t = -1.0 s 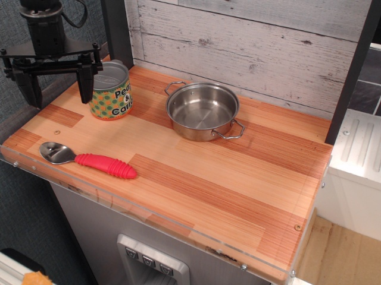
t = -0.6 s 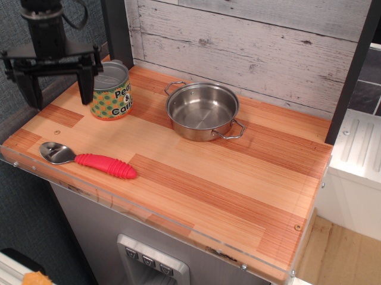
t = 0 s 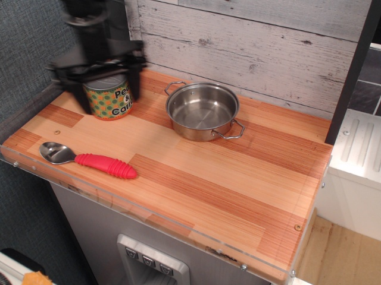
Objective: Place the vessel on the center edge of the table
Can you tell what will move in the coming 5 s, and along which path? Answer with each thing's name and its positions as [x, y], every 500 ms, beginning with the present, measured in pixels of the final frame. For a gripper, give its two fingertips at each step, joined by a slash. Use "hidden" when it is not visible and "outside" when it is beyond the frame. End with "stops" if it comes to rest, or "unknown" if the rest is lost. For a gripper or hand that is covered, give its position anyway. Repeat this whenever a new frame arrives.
silver metal pot: [203, 112] [203, 112] [203, 112] [204, 111] [205, 110] [209, 113] [209, 115] [248, 135] [284, 164] [285, 168] [283, 169]
black robot gripper: [89, 114]/[136, 100] [139, 122]/[179, 109] [161, 125]/[196, 112] [168, 133]/[194, 122] [175, 136]/[186, 129] [177, 136]/[185, 131] [174, 138]/[182, 134] [208, 157]/[217, 153] [238, 180]/[249, 178] [239, 185]/[252, 183] [233, 187]/[256, 184]

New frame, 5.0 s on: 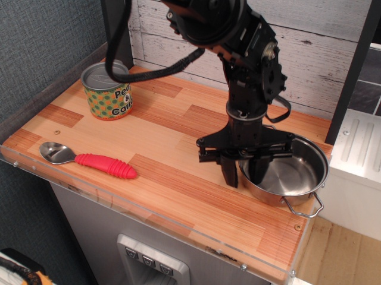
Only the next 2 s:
black robot gripper: [233, 187]/[256, 184] [222, 167]/[268, 163] [197, 150]/[250, 149] [149, 115]/[200, 115] [102, 80]/[149, 80]

